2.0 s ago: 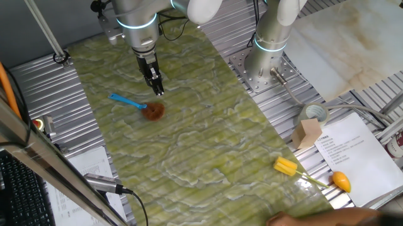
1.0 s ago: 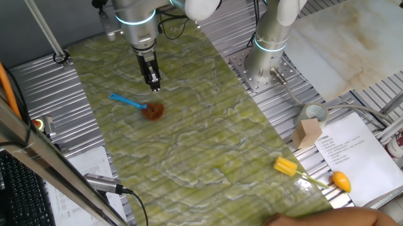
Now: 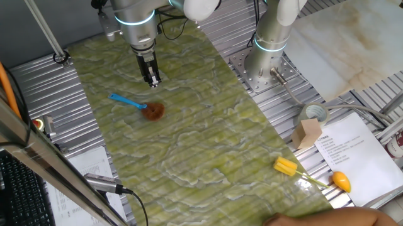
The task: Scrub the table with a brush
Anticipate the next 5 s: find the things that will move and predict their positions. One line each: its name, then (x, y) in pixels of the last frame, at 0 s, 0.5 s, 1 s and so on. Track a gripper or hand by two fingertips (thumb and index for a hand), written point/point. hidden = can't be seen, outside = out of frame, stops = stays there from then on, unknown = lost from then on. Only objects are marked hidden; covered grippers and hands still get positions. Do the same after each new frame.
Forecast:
robot gripper: (153, 87)/(159, 82) (153, 87)/(160, 82) (153, 88)/(159, 83) (150, 89)/(157, 83) (144, 87)/(151, 82) (136, 85)/(143, 79) (132, 85)/(140, 78) (129, 84)/(139, 76) stops
human hand on the left: (267, 225)/(263, 223) (267, 225)/(263, 223) (267, 225)/(263, 223) (267, 225)/(263, 223) (267, 225)/(263, 223) (268, 225)/(263, 223) (270, 225)/(268, 222) (272, 203)/(272, 196) (271, 202)/(272, 194) (268, 215)/(269, 207) (263, 216)/(269, 210)
human hand on the right: outside outside outside outside outside outside outside (279, 191)/(289, 176) (287, 196)/(298, 182) (301, 205)/(312, 193) (299, 206)/(311, 194)

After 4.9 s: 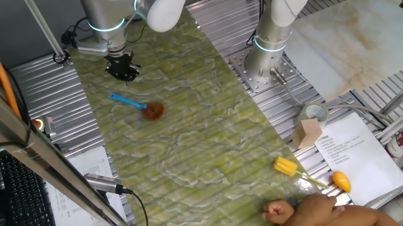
robot gripper: (127, 84)/(137, 76) (128, 83)/(139, 75) (128, 84)/(139, 75) (128, 83)/(136, 75) (129, 84)/(136, 75) (130, 84)/(135, 75) (130, 86)/(134, 76) (131, 87)/(135, 77) (126, 87)/(132, 81) (120, 89)/(129, 85) (116, 92)/(127, 88)
human hand on the right: (299, 206)/(311, 195) (299, 205)/(312, 194) (299, 205)/(312, 193) (299, 205)/(313, 194) (299, 205)/(313, 194) (299, 206)/(313, 194) (304, 211)/(317, 200) (305, 212)/(317, 202) (302, 211)/(314, 201) stops

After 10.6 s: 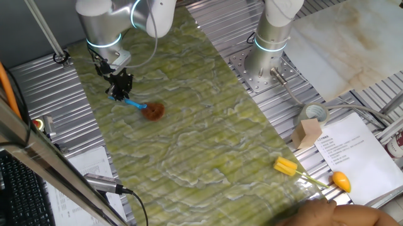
brown scrub brush with blue handle: (142, 108) (142, 108) (142, 108) (142, 108) (142, 108) (142, 108) (141, 109) (141, 108) (141, 106) (146, 108) (151, 112)
robot gripper: (117, 100)/(128, 97) (117, 100)/(128, 97) (117, 101)/(128, 97) (117, 102)/(128, 97) (118, 103)/(128, 98) (120, 103)/(127, 99) (122, 103)/(126, 100) (121, 100)/(124, 97) (123, 96)/(126, 93) (130, 91)/(134, 89) (136, 93)/(140, 91)

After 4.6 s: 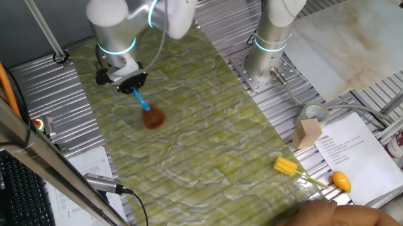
brown scrub brush with blue handle: (147, 108) (152, 113) (154, 113) (159, 114) (168, 116) (173, 117) (173, 119) (178, 120) (183, 121) stops
robot gripper: (132, 90)/(135, 88) (137, 94)/(141, 92) (139, 96)/(143, 93) (144, 98)/(148, 95) (152, 101)/(155, 98) (157, 103)/(160, 100) (157, 105)/(161, 102) (162, 106)/(165, 103) (168, 107)/(171, 104) (169, 109)/(172, 106) (170, 110)/(173, 107)

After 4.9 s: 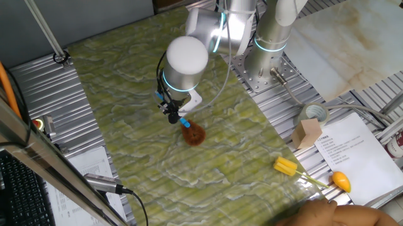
brown scrub brush with blue handle: (184, 124) (186, 124) (187, 126) (188, 127) (190, 128) (191, 128) (192, 128) stops
robot gripper: (169, 110)/(173, 107) (171, 112)/(174, 109) (172, 113)/(175, 110) (174, 114)/(177, 111) (176, 115)/(179, 112) (177, 114)/(180, 111) (179, 114)/(182, 111) stops

